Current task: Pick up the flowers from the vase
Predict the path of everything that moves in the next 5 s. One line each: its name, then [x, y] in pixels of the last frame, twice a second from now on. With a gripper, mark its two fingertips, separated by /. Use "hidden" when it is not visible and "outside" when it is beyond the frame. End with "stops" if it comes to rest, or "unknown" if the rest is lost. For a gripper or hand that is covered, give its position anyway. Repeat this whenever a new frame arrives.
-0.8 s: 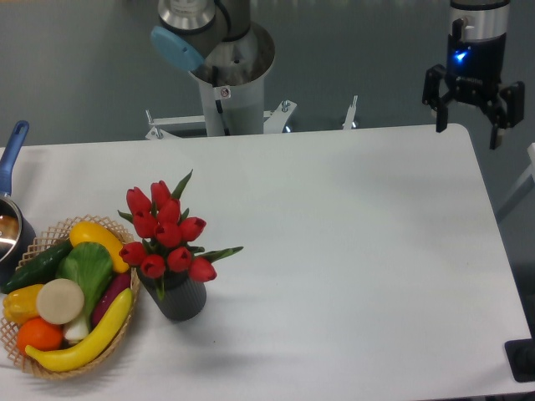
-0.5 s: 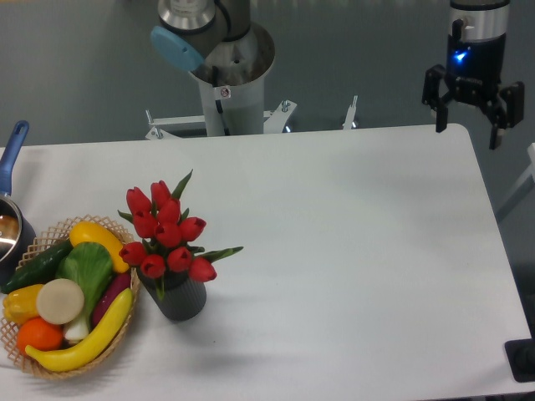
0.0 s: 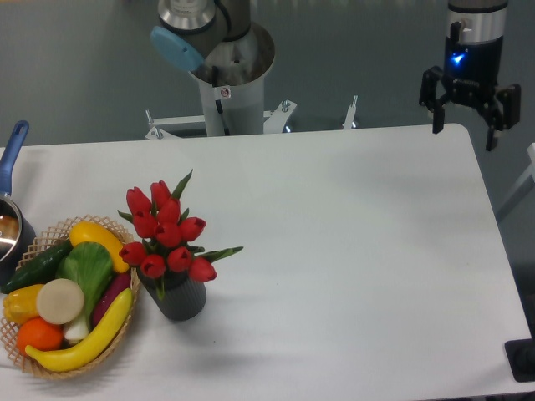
red tulip bouquet: [169, 237] [169, 237] [169, 237] [169, 237] [169, 237] [169, 237] [169, 237] [169, 237] [168, 238] [167, 238] [159, 242]
gripper: [488, 147]/[438, 131] [483, 152]/[431, 138] [471, 163]/[418, 150] [434, 192]/[383, 175] [368, 217]/[320, 193] [298, 248]/[257, 216] [241, 256]/[207, 219] [203, 264]/[174, 224] [187, 270]/[160, 229] [178, 273]/[151, 230] [169, 269]/[153, 244]

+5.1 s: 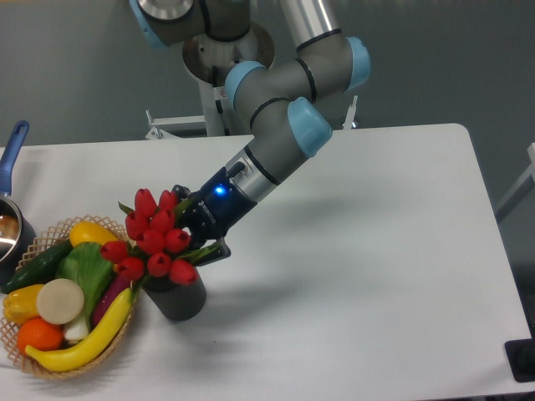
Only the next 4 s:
red tulip bouquet: [156, 243] [155, 246] [152, 238] [151, 225] [154, 202] [150, 170] [181, 152] [317, 150] [400, 167]
gripper: [167, 268]/[154, 247] [170, 268]/[157, 248] [165, 262]/[152, 242] [165, 254]/[149, 233] [168, 234]/[150, 213] [159, 203]/[139, 182] [186, 189]/[166, 169] [324, 177]/[299, 161] [399, 198]/[374, 185]

